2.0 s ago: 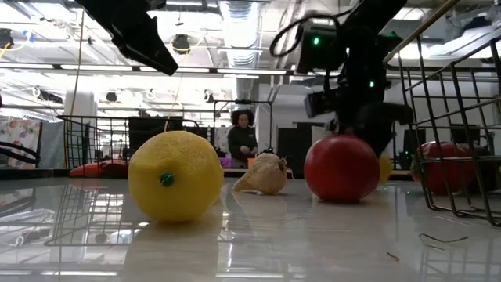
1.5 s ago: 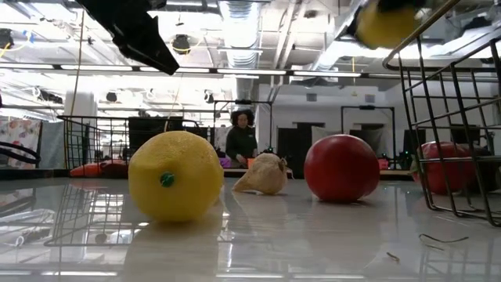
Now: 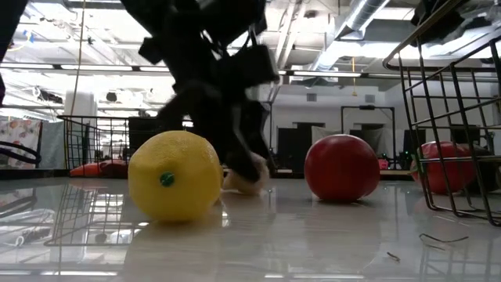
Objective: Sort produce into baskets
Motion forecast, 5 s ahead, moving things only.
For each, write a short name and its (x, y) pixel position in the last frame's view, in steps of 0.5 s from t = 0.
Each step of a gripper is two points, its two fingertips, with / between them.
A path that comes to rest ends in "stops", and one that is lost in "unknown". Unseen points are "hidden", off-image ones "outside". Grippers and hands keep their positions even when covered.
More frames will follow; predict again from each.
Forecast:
garlic bulb: (247, 175) (240, 174) (236, 114) (181, 96) hidden hidden hidden hidden hidden hidden hidden
yellow corn cob: hidden hidden hidden hidden hidden hidden hidden hidden hidden (205, 172) (190, 146)
robot's left gripper: (272, 171)/(259, 179) (265, 180)/(256, 188) (259, 120)/(254, 123) (193, 88)/(197, 91) (177, 93)/(186, 96) (204, 93)/(200, 82) (201, 152)/(207, 135) (221, 130)/(185, 136) (234, 136)/(183, 142) (222, 173)/(173, 178) (202, 166)/(184, 168)
robot's right gripper: (436, 16)/(412, 46) (432, 16)/(409, 46) (431, 35)/(409, 62) (400, 41)/(384, 60) (385, 45)/(373, 60) (370, 29)/(360, 48) (336, 34)/(336, 44) (325, 47)/(325, 57) (328, 42)/(326, 55) stops

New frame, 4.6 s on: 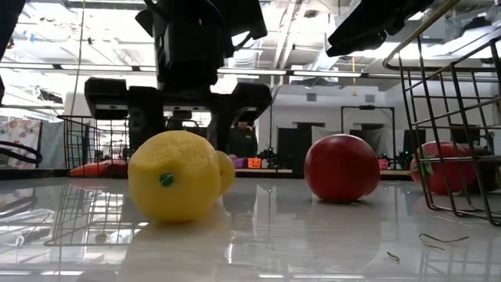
yellow lemon with green stem: (175, 176) (175, 176) (175, 176) (175, 176) (175, 176) (175, 176) (175, 176) (188, 168) (254, 153) (372, 148) (489, 143)
yellow corn cob: (205, 172) (186, 139) (167, 106) hidden hidden hidden hidden hidden (155, 165) stops
robot's left gripper: (214, 177)/(173, 182) (205, 147)/(188, 148) (176, 92)/(174, 94) (163, 91)/(163, 97) (196, 94)/(183, 87) (212, 102)/(156, 88) (231, 127)/(133, 115) (225, 176)/(155, 184) (291, 65)/(266, 53) outside (473, 17)/outside
robot's right gripper: (330, 42)/(328, 55) (330, 45)/(328, 56) (322, 31)/(320, 42) (318, 33)/(316, 44) (320, 35)/(318, 47) (321, 37)/(318, 48) (321, 37)/(318, 48) (321, 38)/(319, 49) (340, 11)/(335, 28) (349, 8)/(343, 24) (356, 4)/(349, 22)

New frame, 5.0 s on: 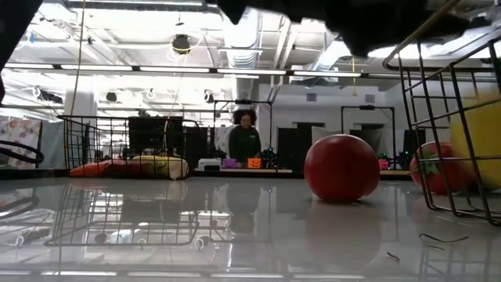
yellow lemon with green stem: (489, 143) (488, 155) (488, 167) (487, 179) stops
red tomato: (341, 168) (342, 168) (342, 168) (343, 168) (351, 157) (354, 149) (361, 110) (419, 30) hidden hidden hidden
robot's left gripper: (473, 17)/outside (357, 56)/(356, 37) (302, 126)/(310, 120) (295, 170)/(314, 178) (305, 168)/(331, 177) (306, 163)/(330, 170) (312, 117)/(334, 119) (375, 32)/outside (385, 44)/(400, 4) (338, 63)/(350, 42) (257, 33)/(261, 14)
robot's right gripper: (356, 4)/(349, 22) (359, 15)/(352, 32) (354, 69)/(345, 80) (349, 135)/(332, 138) (361, 145)/(343, 145) (354, 122)/(337, 127) (363, 92)/(342, 104) outside/(391, 35) outside/(440, 39) (442, 107)/(425, 111) (447, 146)/(418, 144)

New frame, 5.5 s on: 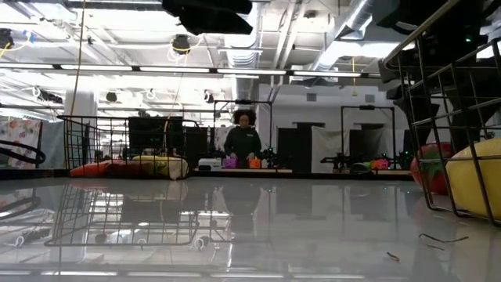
red tomato: (444, 167) (449, 168) (452, 160) (429, 79) (496, 9) hidden hidden hidden hidden hidden hidden
robot's left gripper: (251, 31)/(252, 12) (245, 43)/(243, 29) (245, 44)/(243, 32) (244, 45)/(242, 34) (243, 46)/(242, 34) (244, 45)/(243, 33) (244, 45)/(241, 36) (245, 47)/(241, 39) (245, 47)/(241, 38) (243, 50)/(239, 39) (241, 53)/(236, 43)
robot's right gripper: (454, 154)/(415, 148) (464, 174)/(417, 163) (464, 173)/(423, 164) (436, 77)/(403, 92) outside/(494, 40) outside/(474, 81) (477, 137)/(469, 137) outside/(494, 159) (497, 171)/(486, 169) (431, 81)/(421, 103) outside

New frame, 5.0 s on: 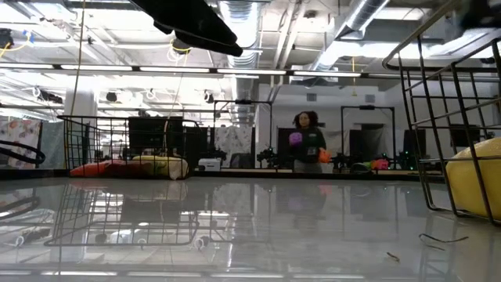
robot's left gripper: (241, 53)/(236, 43) (245, 49)/(240, 41) (246, 48)/(239, 40) (249, 43)/(244, 32) (240, 60)/(239, 52) (238, 64)/(237, 58) (240, 66)/(239, 62) stops
robot's right gripper: outside outside outside (474, 47)/(452, 62) (422, 89)/(415, 91) (457, 133)/(453, 132) (489, 158)/(493, 156) outside outside outside (459, 112)/(453, 117)

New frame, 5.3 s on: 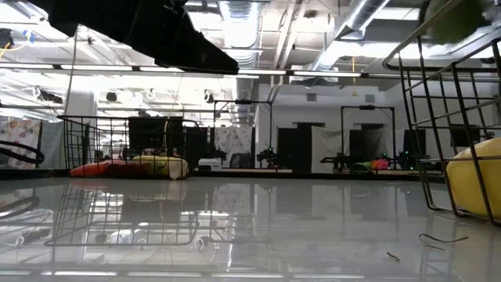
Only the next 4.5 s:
robot's left gripper: (238, 72)/(237, 69) (239, 68)/(240, 63) (240, 67)/(239, 64) (243, 58)/(242, 58) (244, 45)/(242, 47) (239, 31)/(238, 29) (238, 36)/(236, 34) (237, 42)/(234, 39) stops
robot's right gripper: outside/(438, 45) outside outside outside outside outside outside outside outside outside

